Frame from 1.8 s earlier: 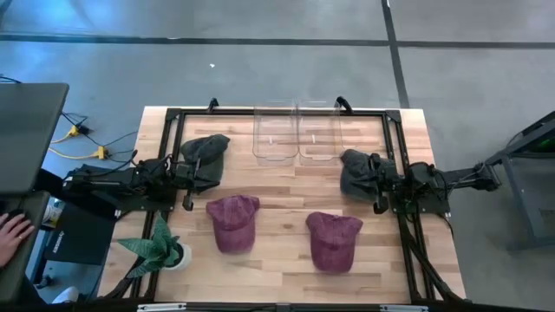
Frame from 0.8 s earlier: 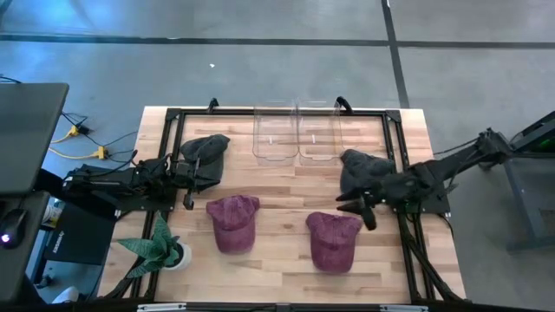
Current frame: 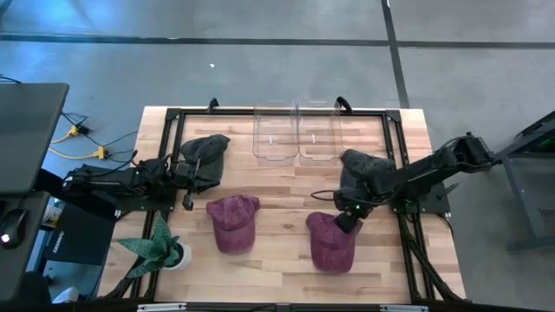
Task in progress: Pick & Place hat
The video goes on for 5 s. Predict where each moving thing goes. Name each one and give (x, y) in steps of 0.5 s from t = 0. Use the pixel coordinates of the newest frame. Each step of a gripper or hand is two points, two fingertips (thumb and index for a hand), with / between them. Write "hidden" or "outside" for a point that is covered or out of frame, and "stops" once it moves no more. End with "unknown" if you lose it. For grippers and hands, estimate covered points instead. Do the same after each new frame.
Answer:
maroon baseball cap: (333, 240) (323, 248) (287, 223) (291, 209) (302, 214) (306, 226) (296, 236) (287, 235) (290, 236) (294, 239) (296, 240)
robot's left gripper: (220, 184)/(220, 184) (216, 192)/(216, 192) (229, 187)/(229, 187) (275, 177)/(273, 188) (295, 209)/(287, 222) (289, 233)/(289, 234) (287, 232)/(287, 232) (287, 228)/(287, 228) (284, 224)/(284, 224) (288, 225)/(281, 232) (293, 232)/(281, 243)
robot's right gripper: (346, 227)/(355, 219) (331, 230)/(332, 229) (295, 204)/(295, 203) (295, 198)/(295, 198) (311, 202)/(311, 202) (319, 224)/(319, 223) (319, 227)/(314, 214) (308, 231)/(301, 216) (313, 247)/(308, 242) (308, 238)/(307, 238) (306, 235)/(306, 234)

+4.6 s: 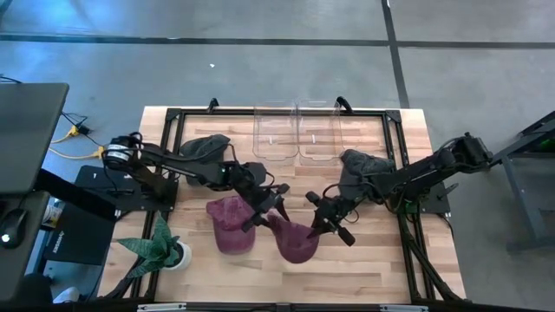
maroon baseball cap: (294, 240) (297, 240) (298, 248) (285, 252) (279, 250) (278, 246) (279, 244) (296, 249) (299, 251) (304, 252) (304, 251)
robot's left gripper: (289, 224)/(280, 234) (288, 239)/(276, 247) (274, 249)/(273, 249) (274, 249)/(274, 249) (272, 246)/(272, 246) (274, 240)/(274, 240) (271, 236)/(271, 236) (269, 242)/(269, 242) (285, 234)/(279, 239) (287, 234)/(275, 243) (298, 228)/(287, 238)
robot's right gripper: (307, 236)/(306, 236) (308, 237)/(307, 237) (325, 254)/(324, 254) (314, 243)/(309, 236) (309, 246)/(302, 231) (307, 255)/(296, 241) (315, 265)/(304, 256) (319, 263)/(319, 263) (314, 255)/(314, 255) (313, 253)/(313, 253) (312, 251)/(312, 251)

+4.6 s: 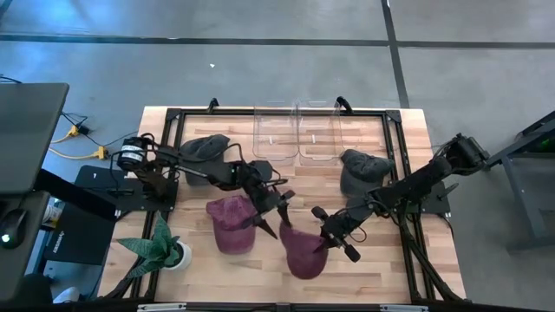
maroon baseball cap: (304, 252) (304, 251) (304, 250) (304, 249) (303, 249) (299, 240) (291, 199) (284, 158) (279, 132) (277, 128) (277, 124)
robot's left gripper: (290, 231)/(277, 240) (298, 227)/(287, 237) (301, 222)/(292, 234) (303, 233)/(292, 243) (293, 243)/(292, 244) (291, 239)/(291, 239) (284, 208)/(284, 208) (281, 137)/(281, 137) (285, 121)/(285, 121) (285, 112)/(285, 112) (284, 118)/(284, 118)
robot's right gripper: (313, 252)/(313, 252) (312, 251)/(312, 251) (312, 251)/(312, 251) (312, 250)/(311, 250) (312, 250)/(311, 249) (323, 243)/(320, 234) (326, 232)/(326, 222) (324, 226)/(325, 216) stops

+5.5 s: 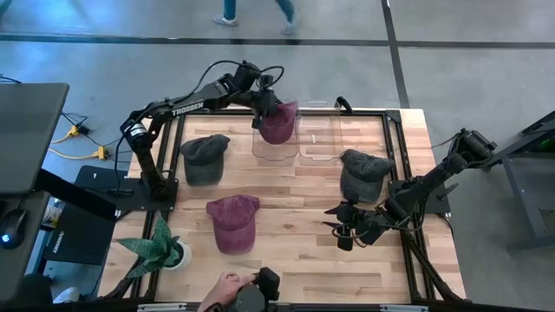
dark gray baseball cap: (363, 174) (363, 174) (363, 174) (363, 174) (363, 167) (338, 173) (317, 162) (298, 155) (283, 156) (276, 152) (270, 148)
hand on the left: (255, 277)/(236, 275) (244, 285)/(234, 287) outside outside outside outside outside outside outside outside outside
robot's left gripper: (282, 104)/(281, 110) (278, 82)/(279, 95) (285, 171)/(284, 175) (291, 213)/(291, 214) (292, 212)/(292, 213) (295, 210)/(295, 212) (274, 229)/(273, 231) (263, 201)/(263, 203) (265, 191)/(263, 202) (259, 180)/(258, 191) (251, 162)/(250, 170)
robot's right gripper: (323, 222)/(325, 213) (323, 221)/(324, 212) (349, 228)/(351, 216) (355, 206)/(356, 194) (362, 186)/(362, 184) (346, 185)/(346, 185) (319, 191)/(319, 190) (305, 166)/(305, 166) (284, 174)/(284, 174) (280, 165)/(280, 165) (281, 165)/(281, 165)

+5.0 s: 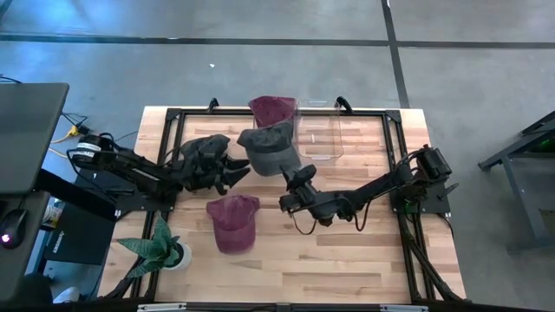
dark gray baseball cap: (270, 148) (265, 149) (269, 156) (288, 177) (294, 188) (292, 190) (293, 192) (293, 188) (294, 187) (299, 199) (303, 202)
robot's left gripper: (251, 162)/(250, 170) (262, 160)/(262, 169) (265, 179)/(265, 180) (268, 186)/(268, 186) (268, 194)/(268, 195) (266, 193)/(266, 194) (267, 193)/(267, 193) (272, 187)/(272, 188) (271, 188)/(271, 188) (277, 194)/(277, 194) (281, 197)/(281, 197)
robot's right gripper: (281, 165)/(281, 165) (281, 167)/(281, 166) (281, 181)/(283, 177) (305, 236)/(303, 221) (309, 207)/(309, 191) (318, 241)/(310, 230) (312, 227)/(307, 214) (302, 198)/(303, 194) (302, 182)/(304, 178) (301, 213)/(299, 204) (307, 197)/(305, 190)

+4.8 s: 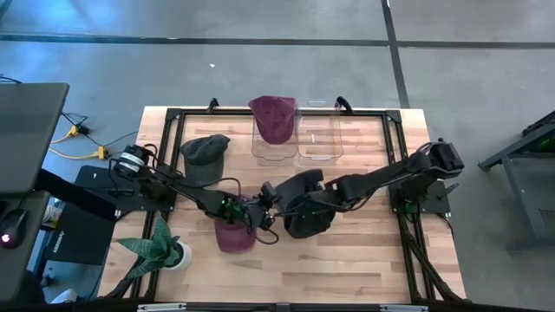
robot's right gripper: (305, 204)/(304, 195) (310, 204)/(307, 198) (316, 194)/(315, 188) (313, 188)/(313, 187) (318, 194)/(318, 190) (312, 198)/(312, 186) (307, 212)/(307, 211) (304, 211)/(305, 209) (313, 215)/(313, 214) (315, 228)/(313, 220) (326, 222)/(322, 212)

